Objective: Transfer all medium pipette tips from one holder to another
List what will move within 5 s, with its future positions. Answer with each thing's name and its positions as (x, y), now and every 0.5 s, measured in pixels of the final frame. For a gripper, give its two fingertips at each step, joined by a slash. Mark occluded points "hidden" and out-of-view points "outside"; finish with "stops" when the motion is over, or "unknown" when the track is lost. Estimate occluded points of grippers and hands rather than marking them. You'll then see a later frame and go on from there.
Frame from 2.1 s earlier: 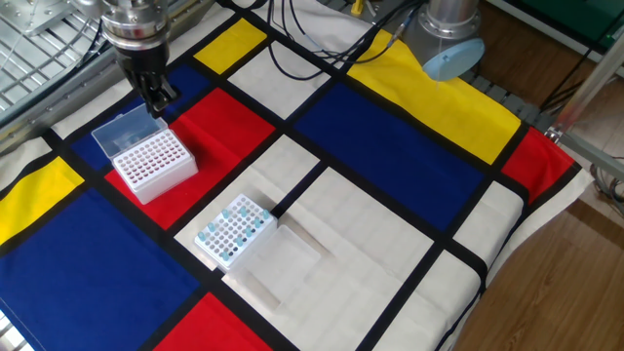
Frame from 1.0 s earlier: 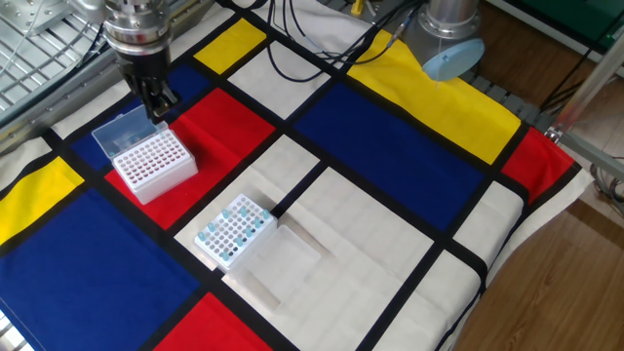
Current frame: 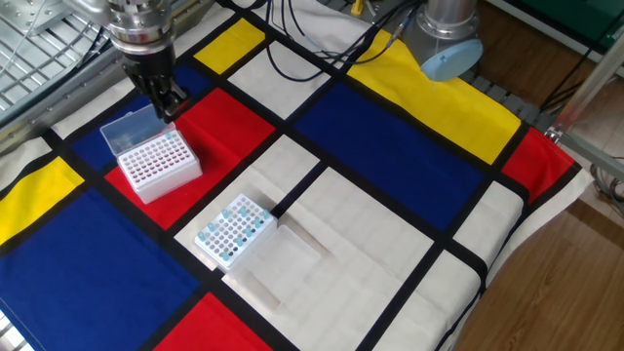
gripper: (171, 122)/(163, 117) (175, 121)/(165, 115) (171, 119)/(164, 114) (164, 119)/(160, 116) (161, 126)/(158, 123) (172, 146)/(168, 142) (198, 168)/(194, 163) (220, 184)/(216, 179) (237, 197)/(234, 192) (253, 204)/(249, 197) (269, 210)/(261, 200)

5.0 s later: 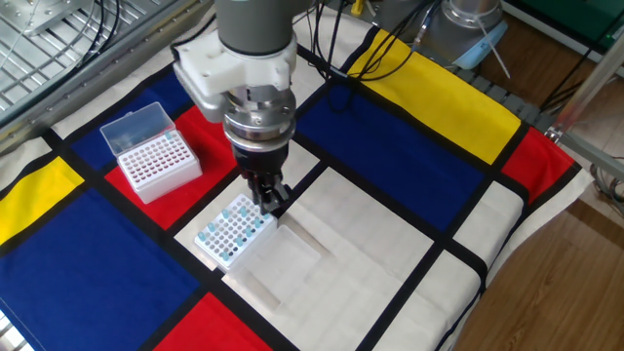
light blue pipette tip: (266, 215) hidden (266, 215) (266, 215) (266, 215) (266, 215) (266, 215) (265, 215) (262, 215) (259, 214) (253, 209)
gripper: (266, 209)/(259, 200) (275, 217)/(266, 206) (274, 221)/(265, 210) (273, 219)/(262, 208) (273, 217)/(262, 206) (273, 217)/(262, 205) (272, 218)/(262, 207) (270, 216)/(261, 207) (267, 213)/(261, 206) (263, 209)/(261, 206) (258, 203)/(255, 199)

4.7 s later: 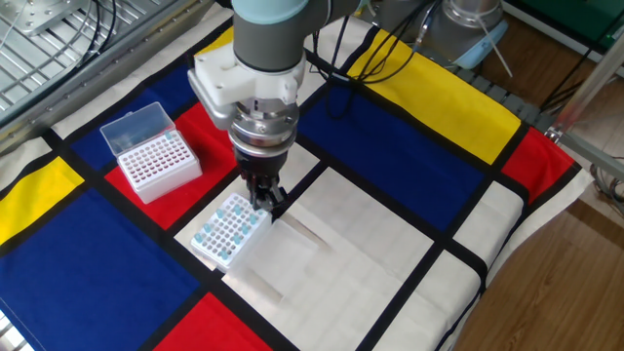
light blue pipette tip: (258, 214) (252, 205) (246, 196) (226, 180) (193, 161) (178, 150) (170, 143) (170, 143) (173, 146) stops
gripper: (261, 207)/(258, 202) (254, 197)/(252, 193) (249, 185)/(246, 181) (233, 172)/(230, 167) (200, 154)/(197, 150) (177, 139)/(173, 136) (168, 133)/(164, 130) (170, 136)/(167, 133) (172, 138)/(169, 135) stops

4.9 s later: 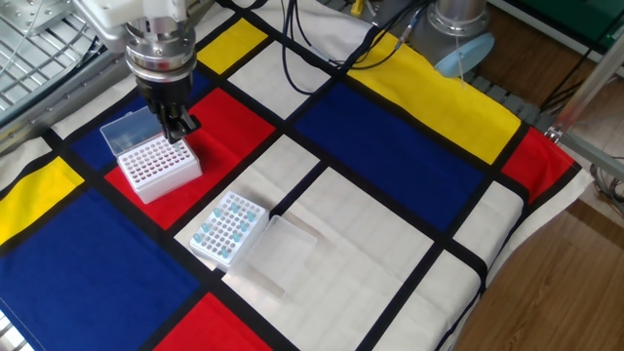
light blue pipette tip: (175, 148) (175, 148) (176, 149) (178, 151) (178, 153) (183, 154) (187, 155) (190, 155) (190, 155) (190, 155) hidden
gripper: (175, 141)/(172, 137) (176, 141)/(172, 137) (175, 142)/(172, 139) (177, 144)/(173, 140) (177, 146)/(174, 142) (179, 148)/(176, 145) (189, 147)/(183, 142) (195, 145)/(185, 138) (193, 145)/(187, 140) (196, 157)/(191, 152) (205, 173)/(200, 168)

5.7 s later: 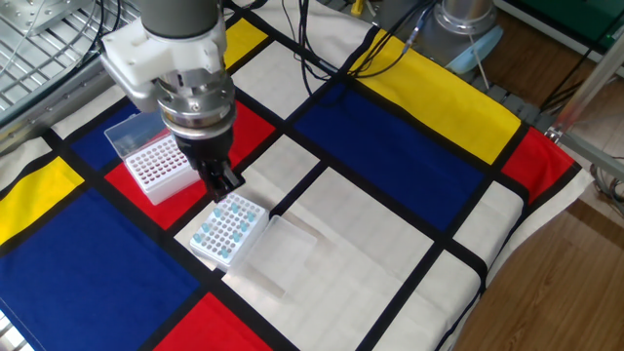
gripper: (222, 198)/(214, 189) (227, 212)/(219, 204) (229, 217)/(221, 209) (231, 212)/(222, 203) (235, 210)/(226, 200) stops

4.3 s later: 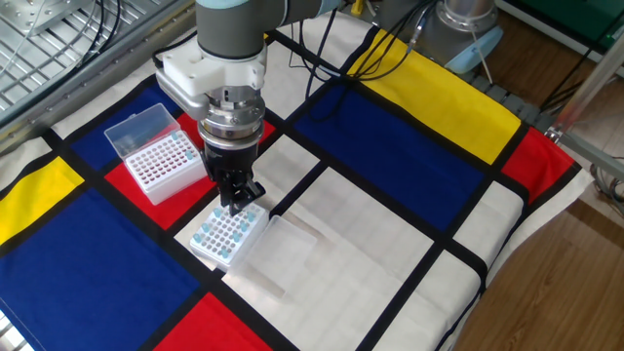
white tip holder with clear lid: (253, 243) (253, 242) (253, 241) (253, 241) (253, 243) (253, 244) (253, 239) (251, 236) (248, 231) (246, 227) (245, 226)
light blue pipette tip: (235, 209) (234, 209) (234, 209) (234, 210) (234, 212) (234, 213) (232, 208) (230, 205) (224, 199) (218, 194) (214, 192)
gripper: (238, 213)/(227, 203) (236, 210)/(227, 202) (235, 211)/(227, 202) (237, 212)/(230, 204) (237, 215)/(230, 207) (237, 216)/(230, 208) (234, 209)/(230, 205) (232, 205)/(229, 202) (227, 199)/(224, 195) (218, 191)/(215, 186) (208, 182)/(205, 177)

